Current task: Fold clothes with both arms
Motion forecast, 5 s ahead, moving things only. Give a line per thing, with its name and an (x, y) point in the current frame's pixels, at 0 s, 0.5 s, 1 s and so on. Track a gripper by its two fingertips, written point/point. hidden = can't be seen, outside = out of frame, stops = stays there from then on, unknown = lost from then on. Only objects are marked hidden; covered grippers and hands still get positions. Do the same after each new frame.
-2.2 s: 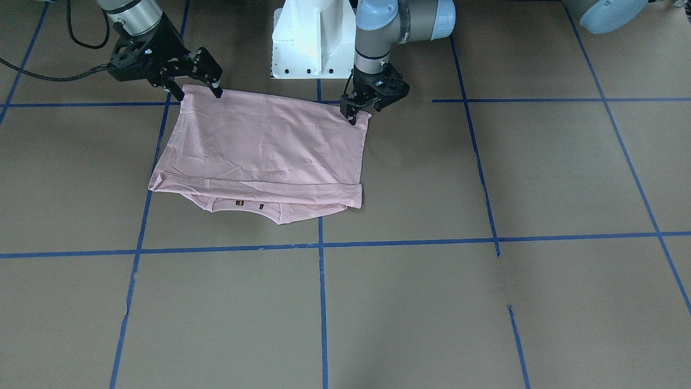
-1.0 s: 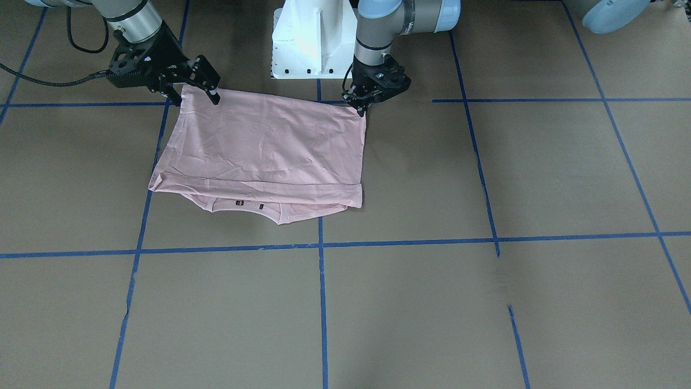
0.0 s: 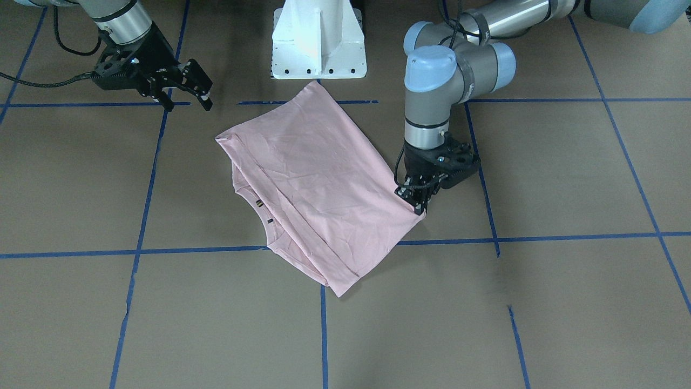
pink shirt: (318, 188) (325, 208) (332, 229) (336, 239) stops
robot's left gripper: (420, 216)/(419, 217) (401, 296)/(400, 297) (395, 324)/(393, 324) (415, 332)/(402, 337) (432, 280)/(396, 289) (430, 186)/(400, 197) (404, 141)/(379, 156) (409, 139)/(385, 155) (409, 137)/(386, 153) (401, 142)/(391, 149) (394, 142)/(393, 143)

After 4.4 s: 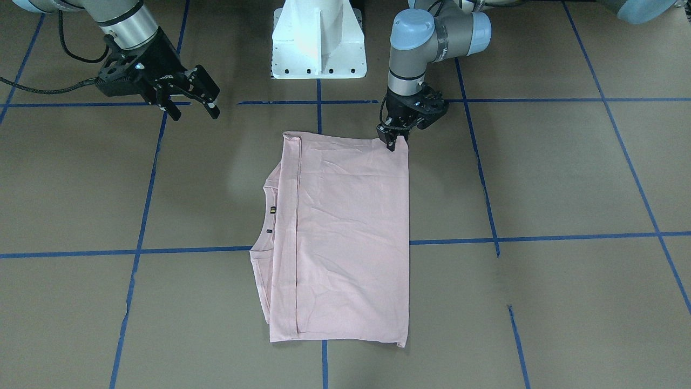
robot's left gripper: (403, 140)/(390, 150) (395, 143)/(394, 144) (389, 136)/(388, 136) stops
robot's right gripper: (217, 117)/(181, 119) (216, 118)/(181, 120) (237, 117)/(203, 116) (284, 122)/(253, 112) (306, 141)/(277, 126) (308, 150)/(280, 134) (306, 152)/(278, 136) (304, 152)/(277, 136) (303, 152)/(277, 137) (300, 151)/(283, 142) (295, 148)/(292, 146)

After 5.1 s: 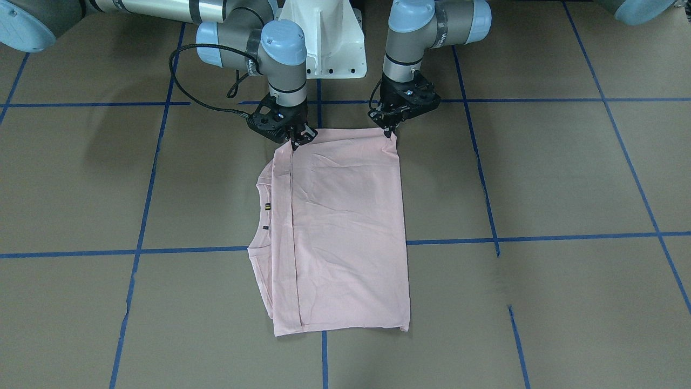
pink shirt: (333, 231) (328, 217) (323, 203) (321, 199) (321, 206) (321, 213) (322, 231) (324, 240) (325, 245) stops
robot's left gripper: (388, 136)/(387, 137) (384, 131)/(382, 132) (372, 110)/(371, 111) (363, 97)/(362, 97) (369, 112)/(368, 113) (370, 135)/(369, 135) (372, 178)/(371, 178) (418, 260)/(412, 264) (438, 263)/(408, 279) (470, 258)/(436, 268) (636, 243)/(589, 245)
robot's right gripper: (295, 148)/(294, 147) (296, 144)/(295, 143) (285, 120)/(284, 120) (284, 115)/(282, 115) (277, 133)/(275, 132) (285, 157)/(283, 157) (288, 207)/(286, 207) (285, 280)/(278, 276) (271, 319)/(239, 298) (187, 337)/(145, 320) outside

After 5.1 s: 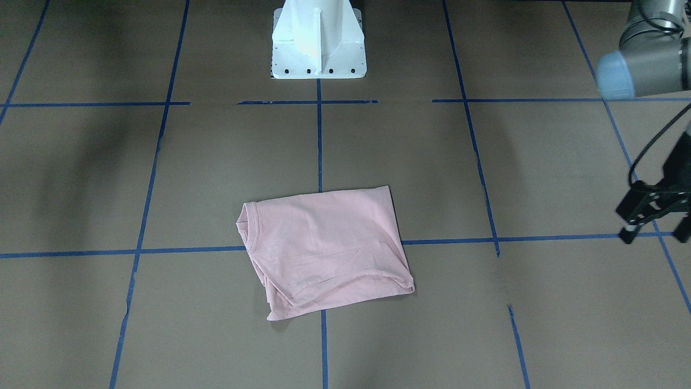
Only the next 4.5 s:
robot's left gripper: (684, 240)/(632, 240) outside outside outside outside outside outside outside outside outside

